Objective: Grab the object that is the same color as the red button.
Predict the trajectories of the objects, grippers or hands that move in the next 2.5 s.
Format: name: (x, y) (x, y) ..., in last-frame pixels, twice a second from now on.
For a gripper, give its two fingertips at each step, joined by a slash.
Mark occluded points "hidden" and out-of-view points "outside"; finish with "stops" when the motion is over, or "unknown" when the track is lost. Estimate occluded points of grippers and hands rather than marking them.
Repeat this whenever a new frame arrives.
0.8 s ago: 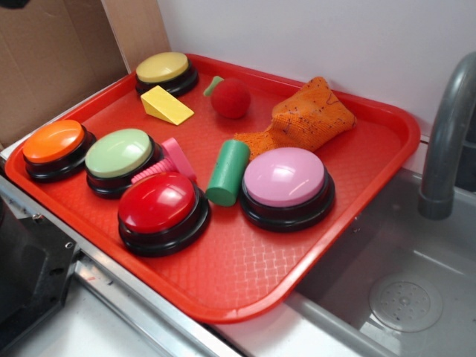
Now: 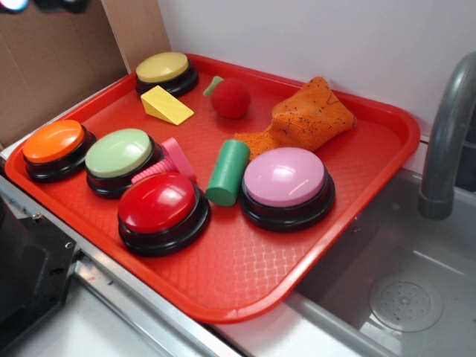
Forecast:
red plush apple: (229, 97) (229, 97) (229, 97) (226, 98) (220, 98) (216, 98)
robot's right gripper: (28, 13)/(77, 11) (125, 39)/(185, 27) (180, 73)/(234, 58) (203, 99)/(252, 84) (213, 106)/(251, 94) (200, 89)/(237, 87)

